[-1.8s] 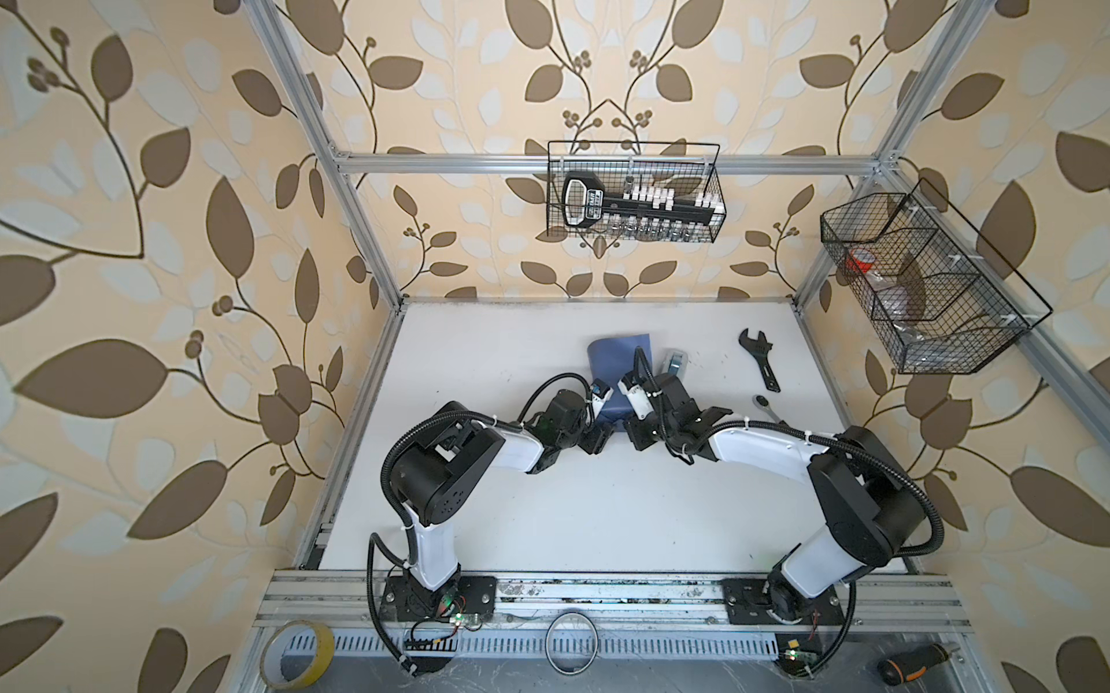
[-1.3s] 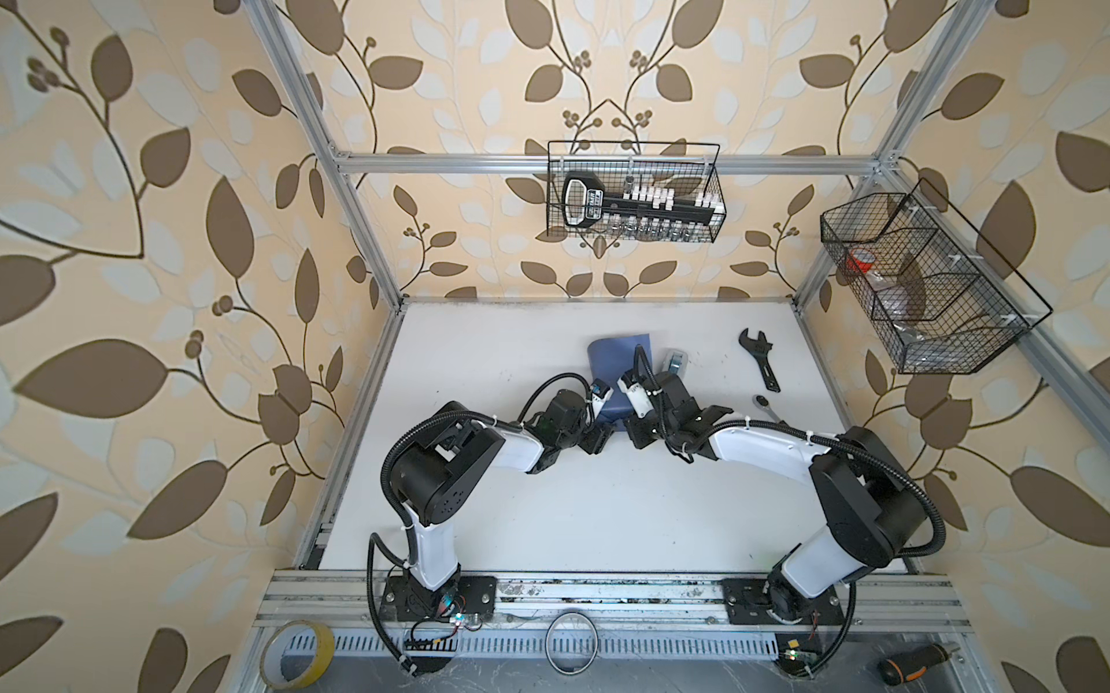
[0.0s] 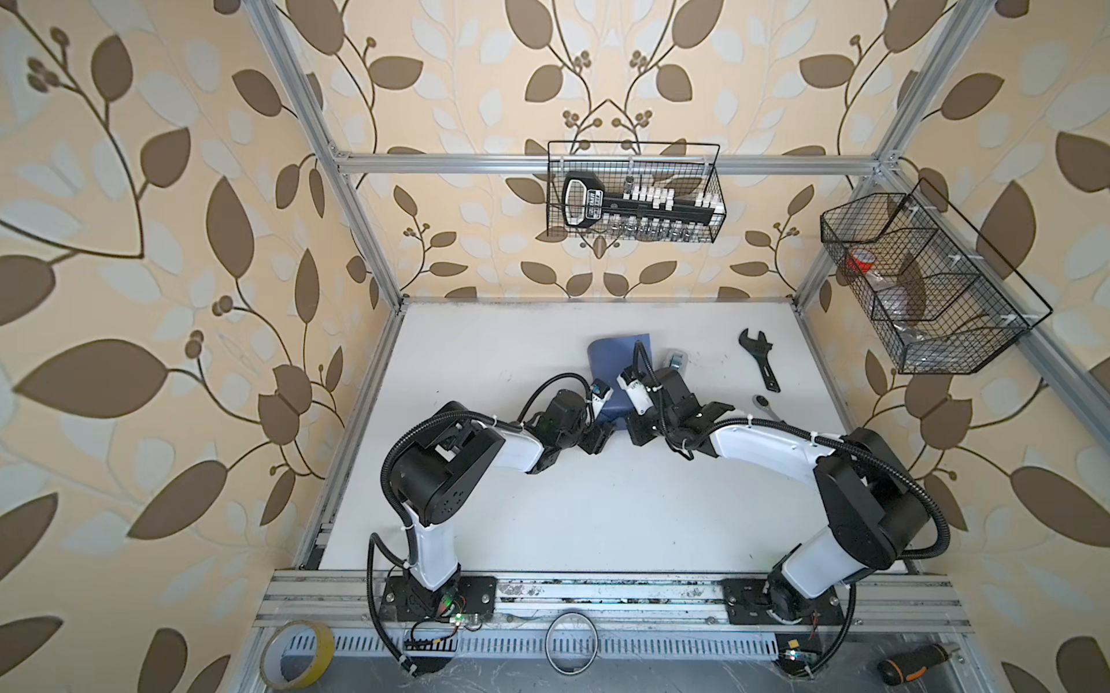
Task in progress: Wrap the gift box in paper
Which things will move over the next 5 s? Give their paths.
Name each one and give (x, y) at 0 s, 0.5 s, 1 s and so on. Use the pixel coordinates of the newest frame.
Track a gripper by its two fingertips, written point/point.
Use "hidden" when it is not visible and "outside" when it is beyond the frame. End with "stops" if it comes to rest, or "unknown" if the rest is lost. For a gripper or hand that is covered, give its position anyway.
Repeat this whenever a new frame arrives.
left gripper: (609, 421)/(616, 426) (609, 421)/(616, 426) (610, 418)/(617, 423) (610, 418)/(617, 423) (610, 418)/(617, 423) (610, 418)/(617, 423) (610, 418)/(617, 423) (610, 416)/(617, 421) (610, 409)/(617, 414) (612, 410)/(619, 415) (608, 386)/(607, 396)
right gripper: (624, 419)/(630, 414) (624, 418)/(630, 413) (626, 416)/(631, 411) (629, 416)/(634, 411) (627, 419)/(632, 413) (625, 421)/(630, 415) (626, 417)/(631, 412) (627, 413)/(632, 408) (631, 410)/(637, 404) (649, 410)/(654, 404) (637, 395)/(639, 388)

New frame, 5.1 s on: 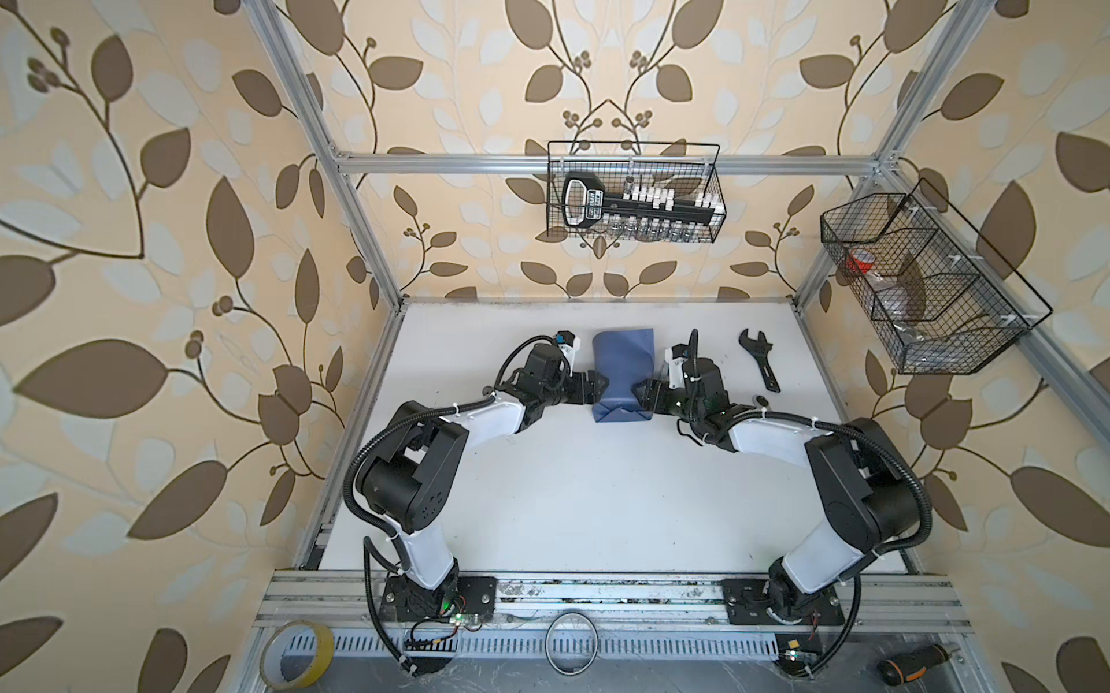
gift box in blue wrapping paper: (624, 374) (614, 379) (599, 397) (600, 396) stops
left gripper: (607, 379)/(604, 392) (609, 386)/(607, 395) (601, 430)/(601, 437) (602, 450)/(609, 455) (602, 441)/(609, 446) stops
right gripper: (633, 392)/(635, 385) (623, 397)/(624, 390) (628, 409)/(628, 401) (645, 411)/(643, 402) (654, 411)/(652, 403) (665, 405)/(663, 398) (667, 396)/(666, 389) (664, 379)/(663, 372) stops

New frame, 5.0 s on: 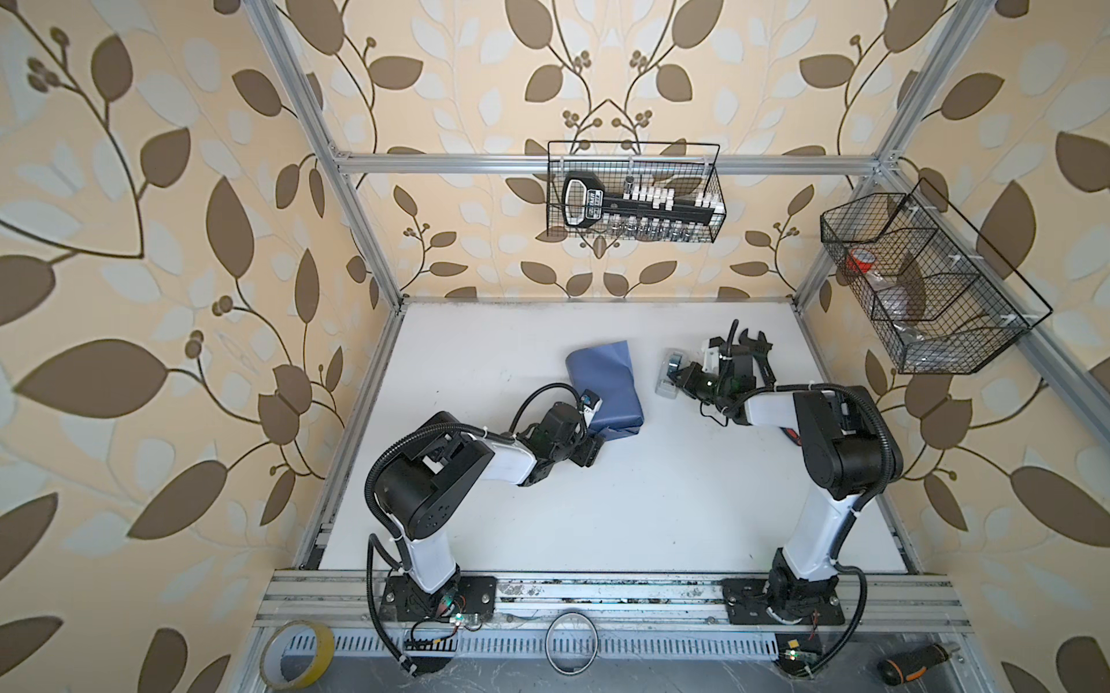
piece of clear tape: (668, 381) (668, 381) (668, 381) (667, 382) (667, 386) (666, 389) (666, 390) (666, 391) (667, 392) (660, 400) (646, 415)
right gripper: (668, 381)/(668, 374) (666, 381)/(667, 375) (665, 381)/(666, 376) (664, 383)/(666, 378) (664, 388)/(666, 383) (664, 392)/(666, 389) (664, 393)/(666, 389) (665, 393)/(667, 389) (667, 394)/(669, 390) (660, 404)/(661, 398) (646, 418)/(647, 413)

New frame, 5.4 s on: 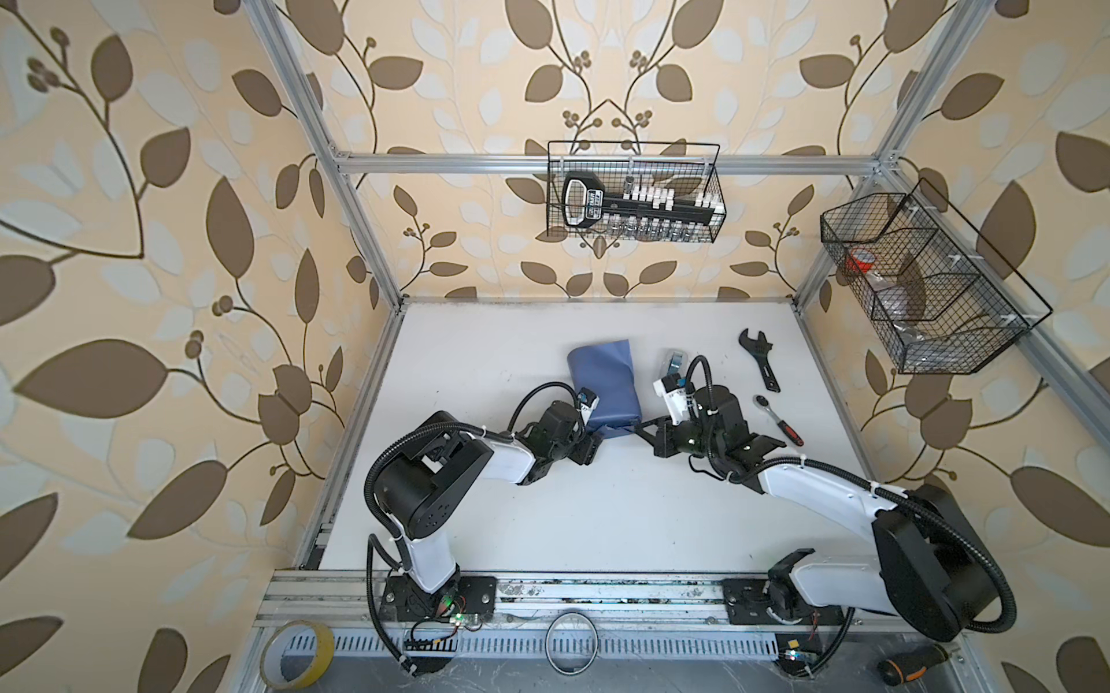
right gripper: (635, 430)/(636, 424) (626, 428)/(628, 423) (617, 427)/(619, 422) stops

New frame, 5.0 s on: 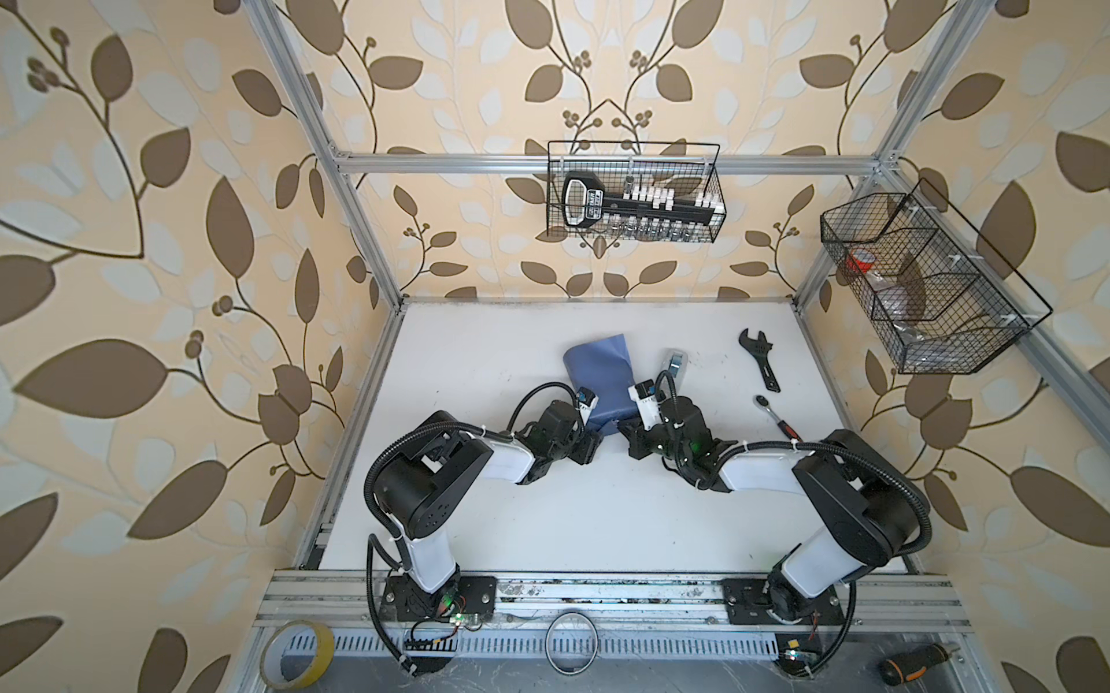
gift box in blue wrapping paper: (602, 383) (602, 383) (600, 379) (600, 379) (600, 379) (600, 379) (600, 379) (600, 378) (602, 384) (603, 413) (604, 424)
piece of clear tape: (614, 424) (614, 424) (614, 418) (614, 416) (614, 416) (614, 416) (614, 415) (613, 414) (613, 420) (610, 452) (609, 464)
left gripper: (597, 431)/(604, 437) (597, 431)/(604, 437) (598, 431)/(605, 437) (598, 418)/(597, 430) (596, 398)/(597, 408) (595, 386)/(597, 395) (595, 386)/(597, 395) (596, 383)/(598, 392) (595, 373)/(595, 381) (594, 382)/(594, 391) (595, 392)/(595, 399)
right gripper: (617, 424)/(621, 419) (617, 424)/(621, 419) (617, 416)/(621, 411) (630, 397)/(630, 390) (623, 404)/(623, 397) (618, 409)/(618, 402) (617, 407)/(615, 400) (615, 394)/(613, 387) (612, 379)/(612, 372) (621, 393)/(621, 386) (612, 400)/(612, 393)

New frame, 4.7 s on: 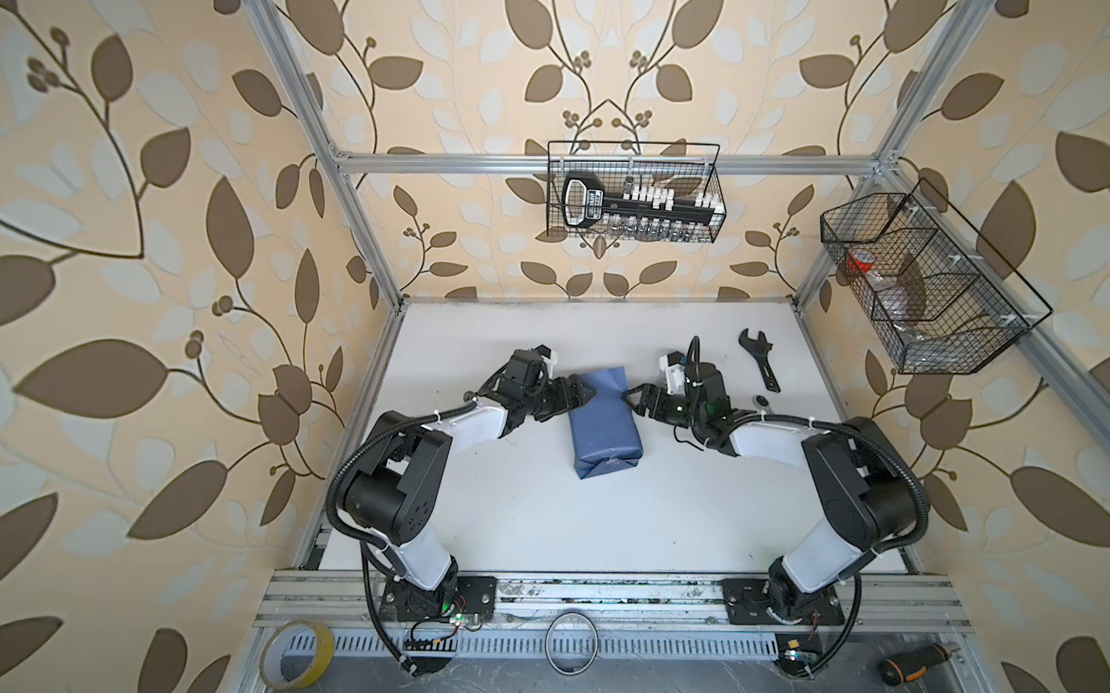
gift box in blue wrapping paper: (604, 424) (603, 421) (601, 414) (597, 418) (592, 421) (597, 404) (599, 392) (600, 386) (601, 391) (604, 401) (605, 407)
left gripper: (593, 386)/(593, 395) (598, 383)/(598, 390) (602, 356)/(602, 364) (593, 368)/(591, 376) (587, 408)/(584, 416) (590, 396)/(588, 404) (595, 380)/(593, 388) (598, 370)/(596, 379) (596, 374)/(593, 383) (597, 389)/(593, 398) (598, 400)/(595, 411)
right gripper: (624, 398)/(624, 392) (609, 393)/(609, 386) (616, 376)/(614, 367) (623, 383)/(618, 372) (597, 397)/(596, 390) (604, 386)/(604, 379) (611, 379)/(610, 372) (616, 378)/(614, 371) (618, 391)/(615, 383) (619, 400)/(615, 390) (619, 405)/(614, 393)

